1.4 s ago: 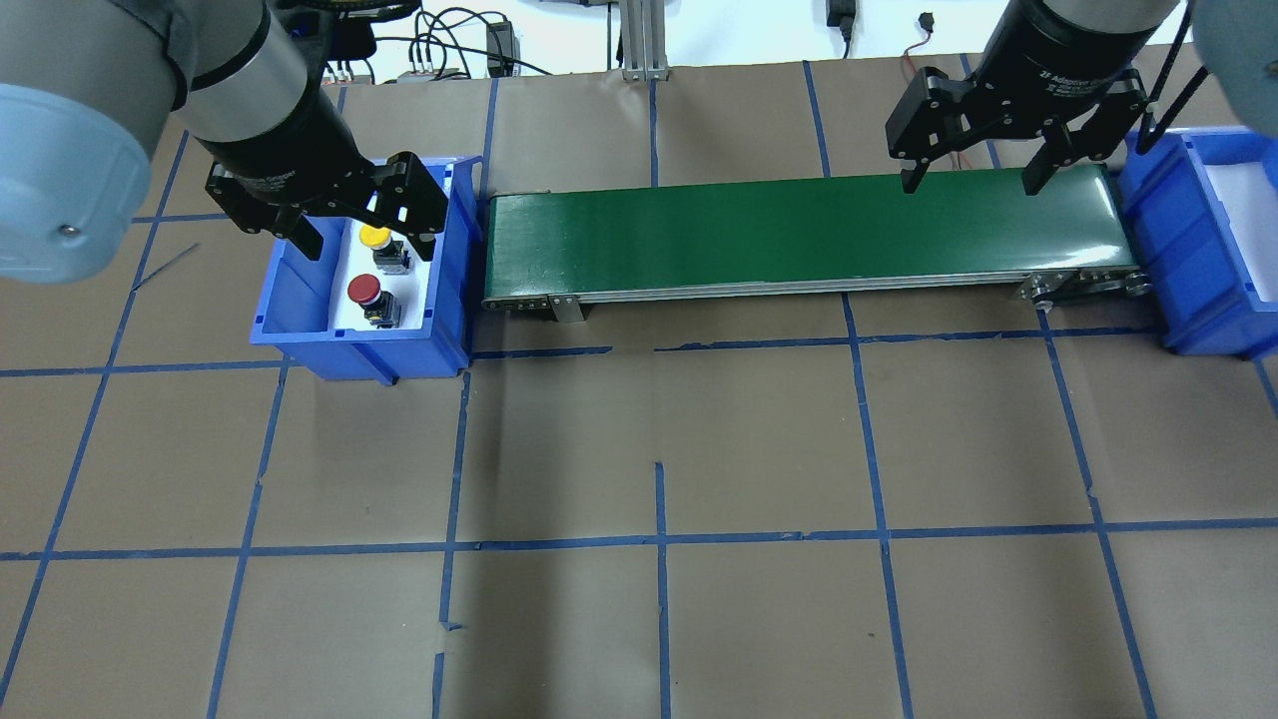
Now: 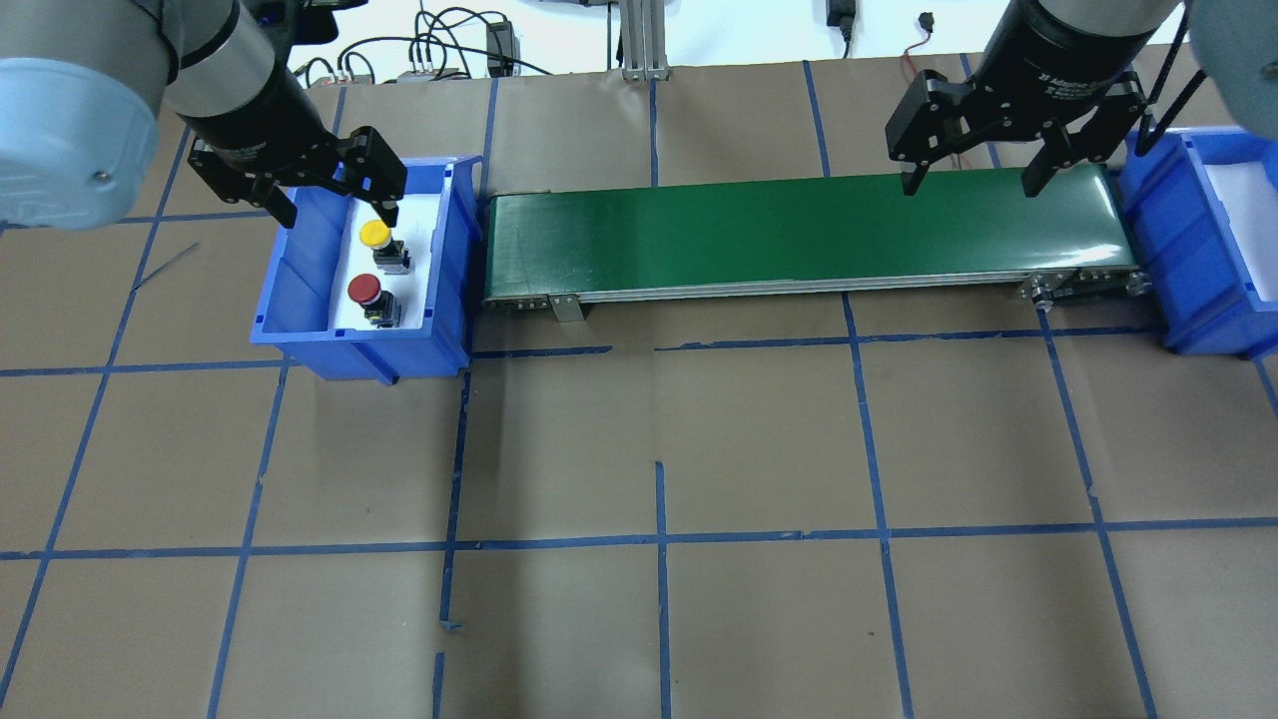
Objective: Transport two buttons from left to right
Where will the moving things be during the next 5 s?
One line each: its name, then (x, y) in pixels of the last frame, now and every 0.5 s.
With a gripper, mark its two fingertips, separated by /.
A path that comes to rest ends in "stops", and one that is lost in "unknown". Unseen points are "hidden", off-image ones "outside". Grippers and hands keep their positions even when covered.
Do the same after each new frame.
red push button: (371, 300) (371, 300) (371, 300) (369, 296) (361, 283) (342, 244) (412, 183) (492, 193) (516, 218) (525, 222) (535, 225)
robot's left gripper: (289, 223)/(376, 223) (309, 251)/(383, 254) (329, 282)/(396, 285) (339, 290)/(396, 292) (350, 284)/(380, 285) (318, 236)/(353, 237) (385, 163)/(421, 161) (473, 184)/(507, 182) (495, 212)/(527, 211) (495, 216)/(532, 215) (466, 188)/(535, 186)

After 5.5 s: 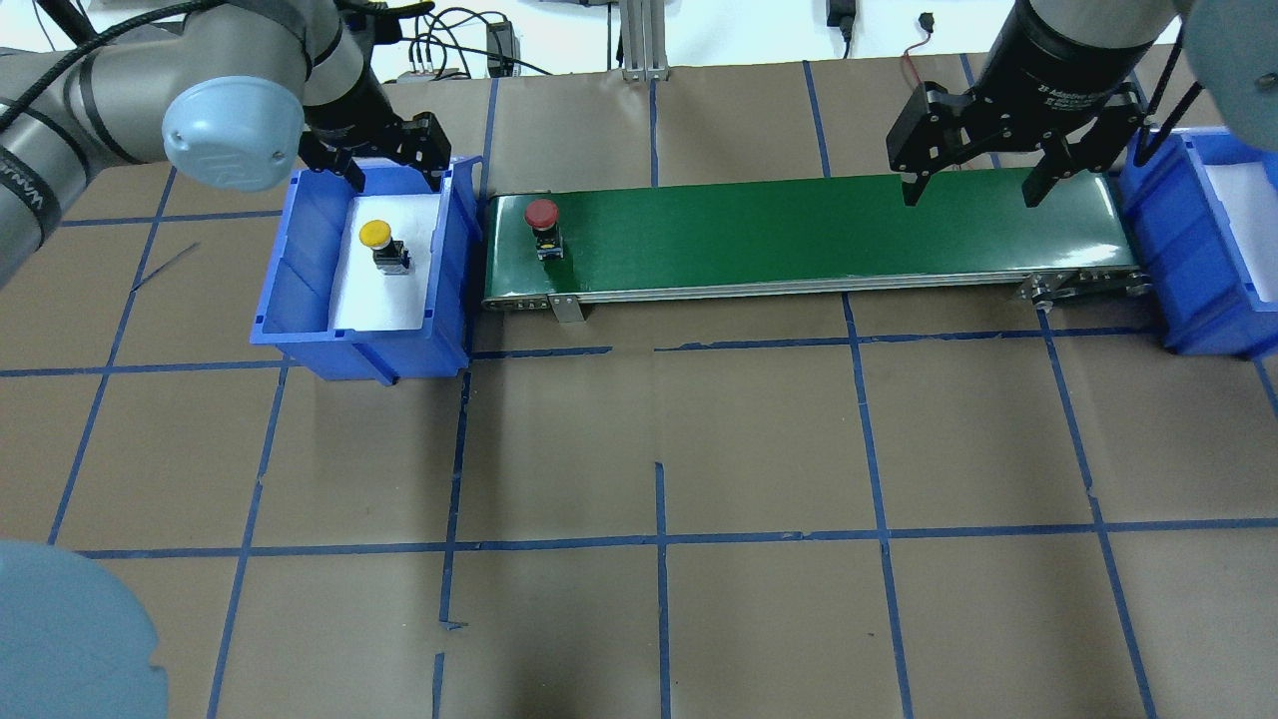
red push button: (545, 228) (553, 226) (565, 226) (578, 226) (590, 224) (598, 224) (609, 224) (621, 224) (631, 224) (642, 223) (655, 222)
yellow push button: (383, 246) (383, 246) (383, 246) (383, 246) (383, 246) (380, 242) (354, 214) (339, 187) (408, 196) (469, 205) (502, 215)
robot's left gripper: (366, 183)/(436, 182) (328, 235)/(392, 234) (333, 236)/(395, 235) (343, 240)/(403, 238) (350, 241)/(403, 239) (358, 233)/(388, 232) (318, 186)/(352, 186) (309, 177)/(345, 176) (404, 190)/(440, 187) (460, 196)/(494, 193) (480, 209)/(512, 206)

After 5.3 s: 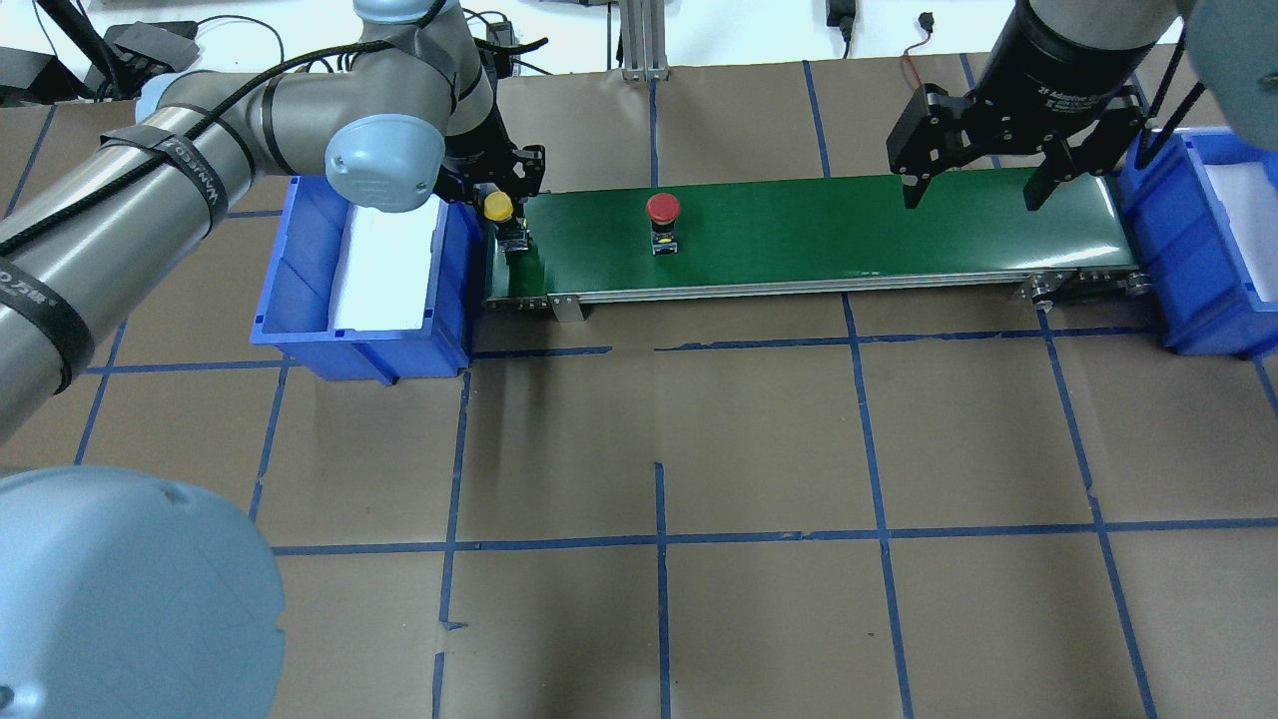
red push button: (663, 222) (673, 222) (682, 222) (695, 220) (706, 220) (714, 220) (725, 219) (738, 219) (750, 218) (761, 218) (770, 218)
yellow push button: (505, 220) (510, 221) (522, 220) (534, 220) (544, 220) (552, 220) (563, 219) (575, 219) (587, 218) (597, 217) (606, 216)
robot's left gripper: (483, 212)/(515, 209) (485, 213)/(518, 210) (468, 196)/(532, 190) (429, 187)/(507, 181) (382, 259)/(478, 254) (367, 265)/(466, 258) (314, 262)/(421, 262) (320, 267)/(426, 266) (322, 271)/(428, 270) stops

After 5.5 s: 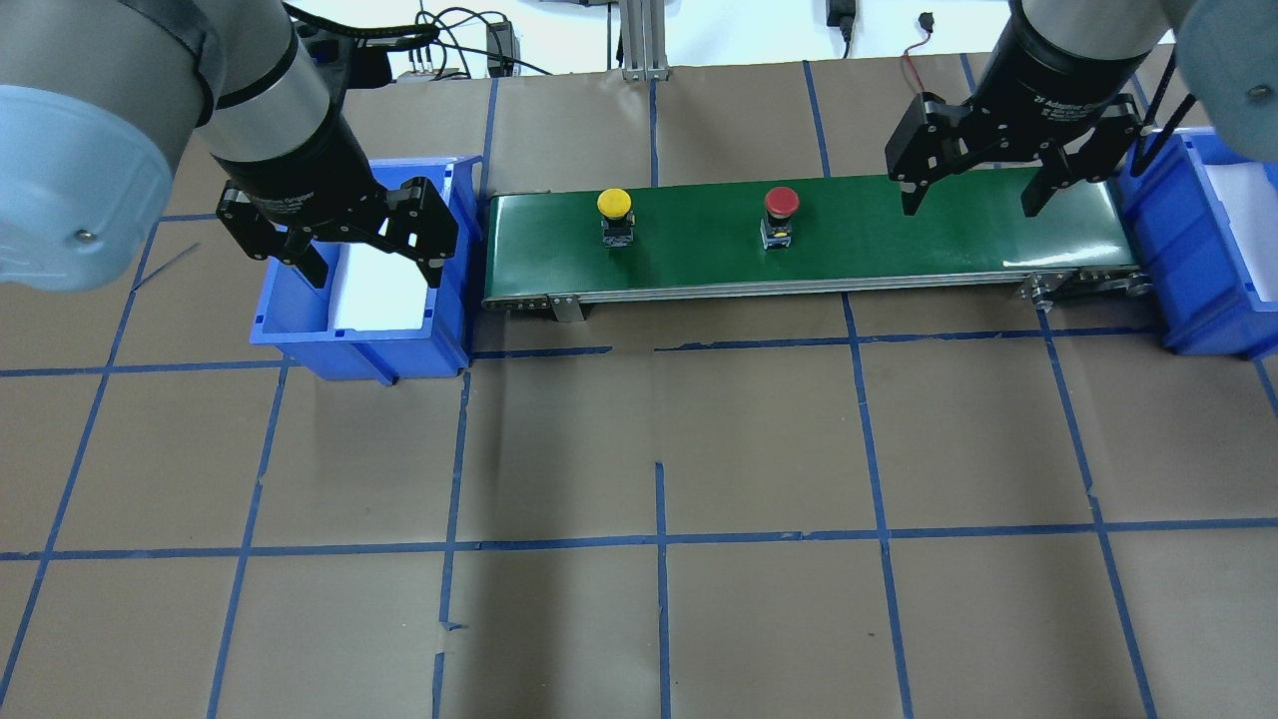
red push button: (779, 218) (791, 217) (804, 216) (817, 216) (826, 214) (840, 214) (853, 213) (861, 212) (871, 212) (886, 211) (899, 210)
yellow push button: (615, 216) (628, 216) (640, 216) (653, 216) (662, 214) (676, 214) (687, 214) (696, 213) (707, 212) (722, 212) (734, 211)
robot's right gripper: (912, 206)/(1023, 207) (912, 206)/(1023, 208) (911, 216)/(1021, 218) (906, 219)/(1015, 223) (904, 215)/(1013, 219) (899, 191)/(1005, 195) (905, 192)/(1012, 195) (904, 208)/(1011, 211) (904, 209)/(1010, 212) (934, 199)/(1033, 201) (993, 166)/(1081, 164)

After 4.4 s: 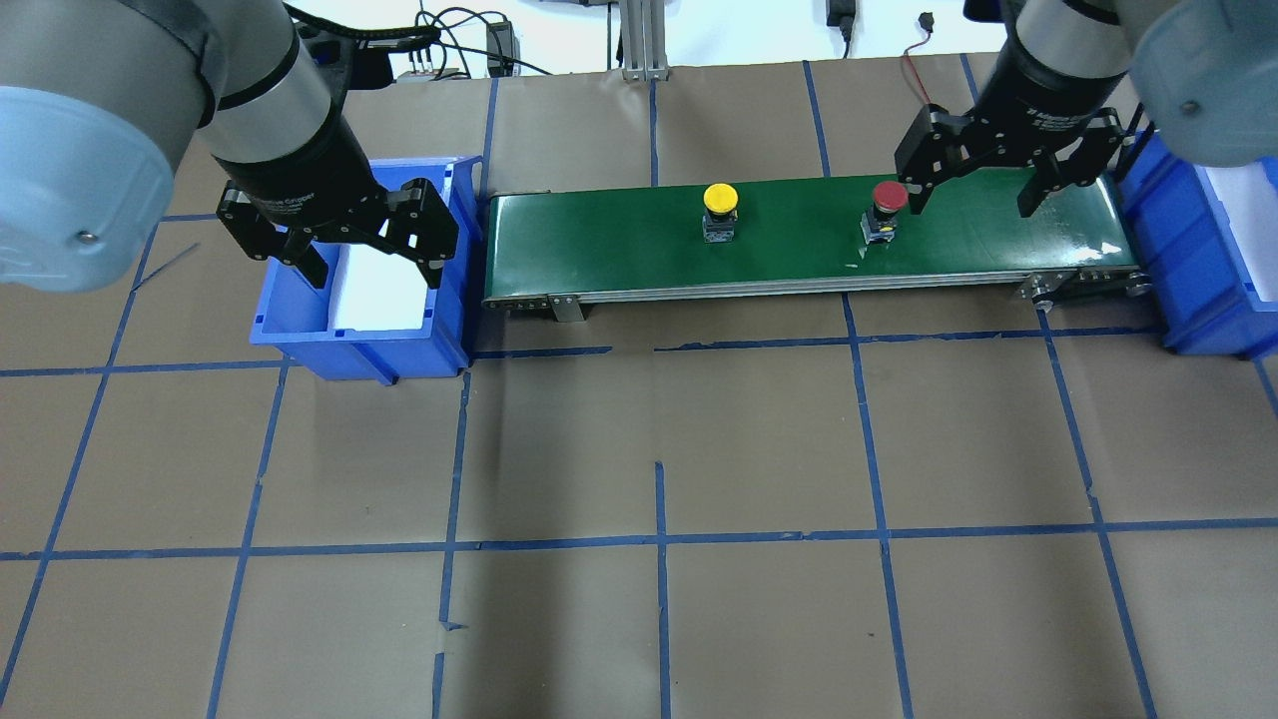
red push button: (883, 212) (897, 210) (908, 210) (920, 209) (932, 208) (943, 208) (954, 208) (968, 207) (979, 206) (1000, 194) (1063, 167)
yellow push button: (719, 212) (731, 211) (742, 210) (754, 210) (767, 210) (780, 210) (790, 208) (803, 208) (814, 208) (828, 206) (839, 206)
robot's right gripper: (917, 206)/(1018, 209) (979, 174)/(1069, 172) (992, 145)/(1072, 144) (975, 185)/(1049, 181) (970, 183)/(1043, 179) (965, 185)/(1037, 181) (962, 185)/(1034, 181) (952, 193)/(1021, 190) (955, 191)/(1014, 188) (972, 187)/(1003, 185) (1062, 140)/(1096, 140)

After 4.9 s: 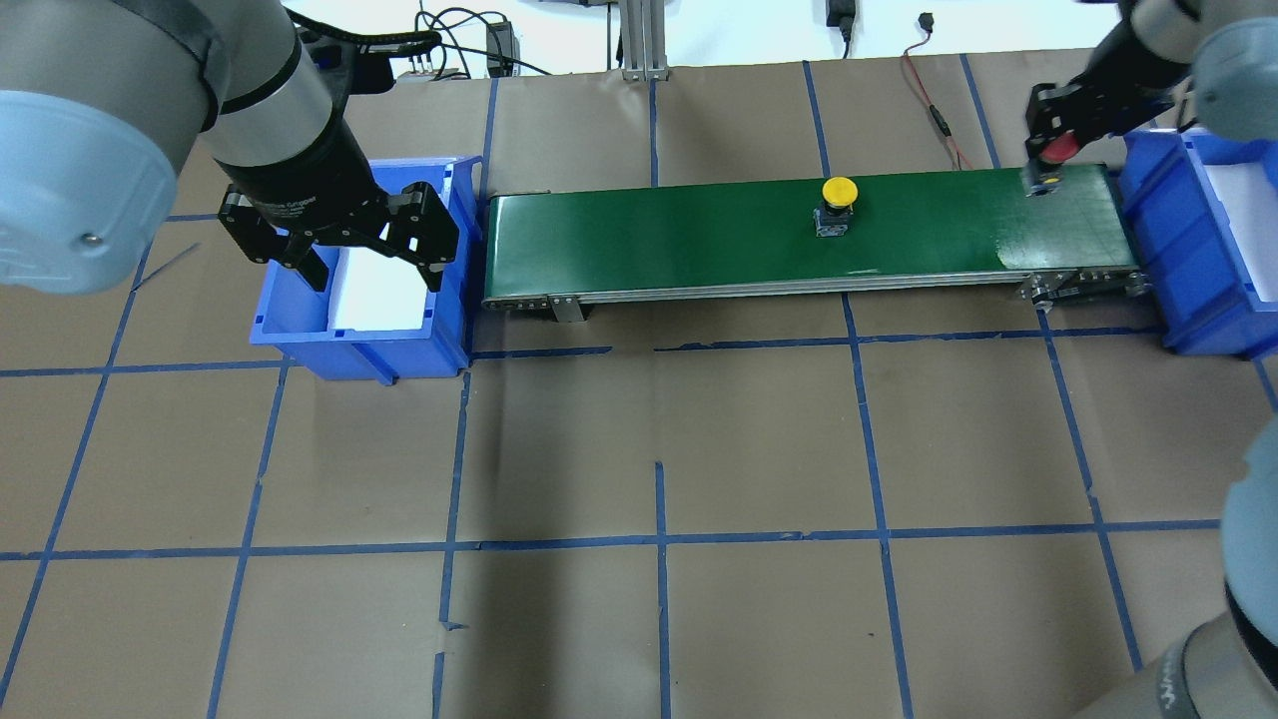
red push button: (1050, 162) (1124, 191) (1198, 220) (1272, 250) (1271, 267) (1270, 277) stops
yellow push button: (837, 206) (847, 205) (858, 204) (869, 204) (879, 204) (892, 203) (904, 202) (917, 201) (928, 200) (938, 200) (953, 200)
robot's right gripper: (1030, 150)/(1063, 149) (1240, 122)/outside outside outside outside outside outside (1191, 154)/outside (1004, 148)/(1088, 143) (965, 185)/(1040, 176) (962, 189)/(1035, 180)

